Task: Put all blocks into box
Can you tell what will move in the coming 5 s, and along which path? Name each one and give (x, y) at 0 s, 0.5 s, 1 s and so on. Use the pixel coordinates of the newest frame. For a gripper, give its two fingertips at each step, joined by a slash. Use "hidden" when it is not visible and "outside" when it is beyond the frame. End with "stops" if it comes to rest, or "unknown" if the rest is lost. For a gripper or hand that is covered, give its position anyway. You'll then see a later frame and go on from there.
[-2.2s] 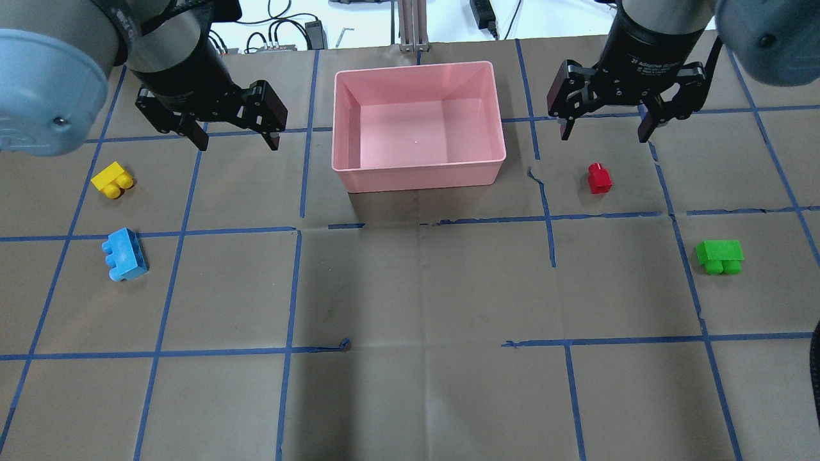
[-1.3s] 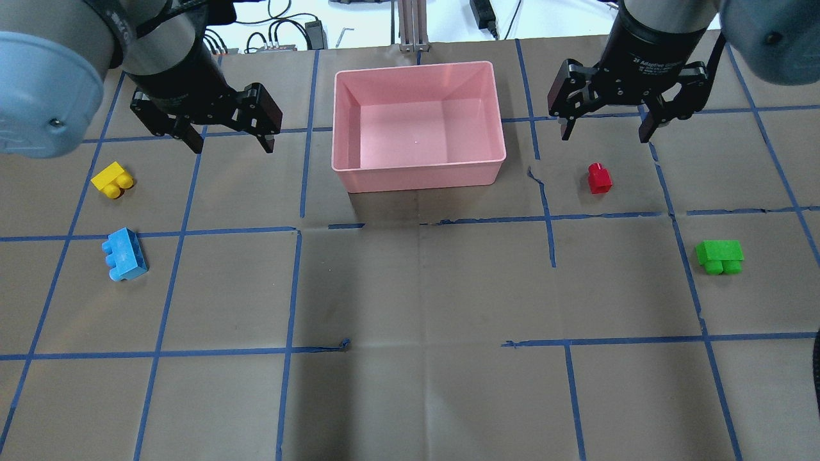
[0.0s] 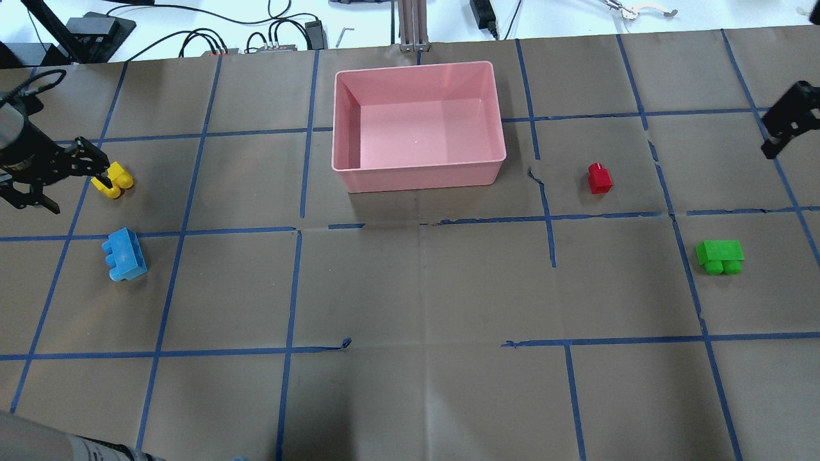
blue block: (124, 255) (124, 255) (124, 255) (124, 255) (124, 256) (123, 257) (116, 217) (161, 162) (265, 109) (311, 119) (357, 129)
green block: (720, 256) (720, 256) (720, 256) (720, 256) (720, 256) (720, 256) (720, 256) (723, 251) (730, 227) (720, 186) (709, 146)
robot's left gripper: (63, 213)/(111, 190) (91, 246)/(135, 226) (98, 261)/(141, 241) (103, 261)/(141, 245) (105, 261)/(140, 245) (108, 258)/(136, 246) (98, 214)/(128, 203) (157, 146)/(188, 134) (257, 97)/(286, 87) (343, 104)/(370, 95) (369, 118)/(401, 109)
robot's right gripper: (778, 159)/outside (787, 201)/outside (734, 229)/(788, 226) (705, 232)/(754, 232) (695, 239)/(742, 239) (696, 250)/(744, 249) (693, 257)/(738, 257) (699, 256)/(733, 256) (713, 227)/(749, 227) (732, 179)/(772, 177) (705, 133)/(748, 131)

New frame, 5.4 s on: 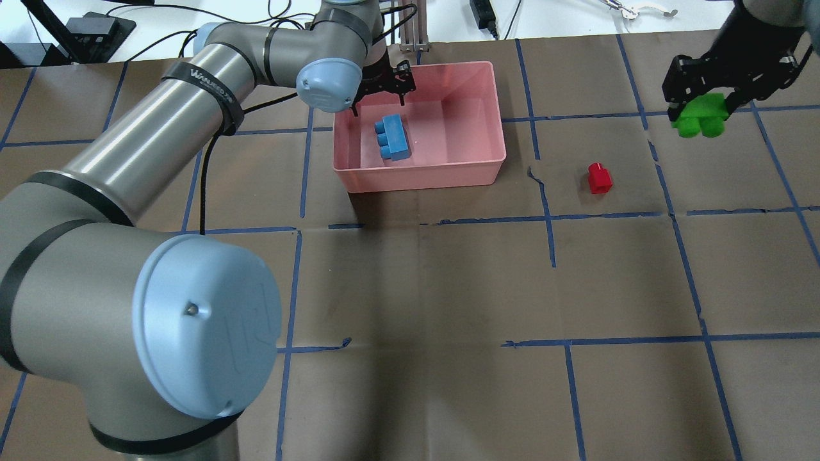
yellow block: hidden (113, 181) (113, 181) (113, 181) (113, 180) (113, 179) (110, 174) (103, 162) (170, 137) (242, 111) (313, 96)
green block: (701, 115) (588, 89) (538, 95) (461, 117) (448, 132) (448, 148) stops
robot's left gripper: (340, 105)/(384, 95) (231, 114)/(278, 104) (121, 138)/(167, 133) (80, 154)/(117, 163) (84, 165)/(111, 184) (96, 176)/(121, 196) (101, 179)/(117, 192) (99, 174)/(101, 176) (114, 150)/(116, 152) (196, 111)/(199, 112) (328, 95)/(332, 95)
robot's right gripper: (655, 112)/(700, 112) (565, 90)/(608, 93) (466, 97)/(504, 101) (440, 125)/(473, 128) (430, 123)/(475, 127) (431, 111)/(478, 115) (444, 103)/(492, 107) (535, 72)/(587, 73) (598, 94)/(647, 92) (591, 142)/(635, 140) (580, 170)/(622, 165)

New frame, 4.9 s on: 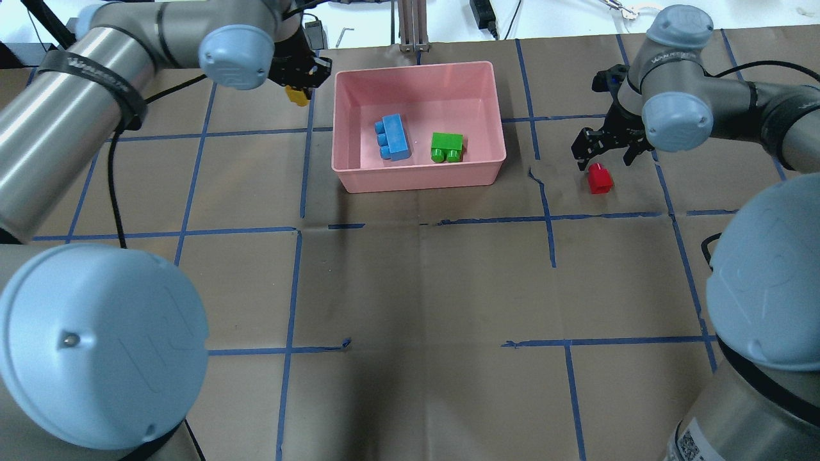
yellow block: (297, 91) (363, 111) (388, 120) (393, 124) stops
red block: (600, 178) (600, 178) (602, 172) (614, 149) (605, 116) (536, 92) (470, 113) (436, 135) (417, 156) stops
robot's left gripper: (302, 94)/(305, 94) (383, 114)/(387, 114) (386, 119)/(404, 120) (330, 97)/(379, 98) (262, 116)/(320, 114) (226, 142)/(289, 138) (192, 146)/(259, 139) (172, 158)/(240, 151) stops
robot's right gripper: (582, 167)/(624, 163) (579, 175)/(618, 171) (588, 172)/(609, 170) (602, 141)/(619, 139) (596, 93)/(615, 92) (506, 86)/(525, 87) (441, 110)/(458, 111) (427, 122)/(452, 124) (425, 95)/(472, 99) (492, 79)/(545, 82) (546, 120)/(607, 120)

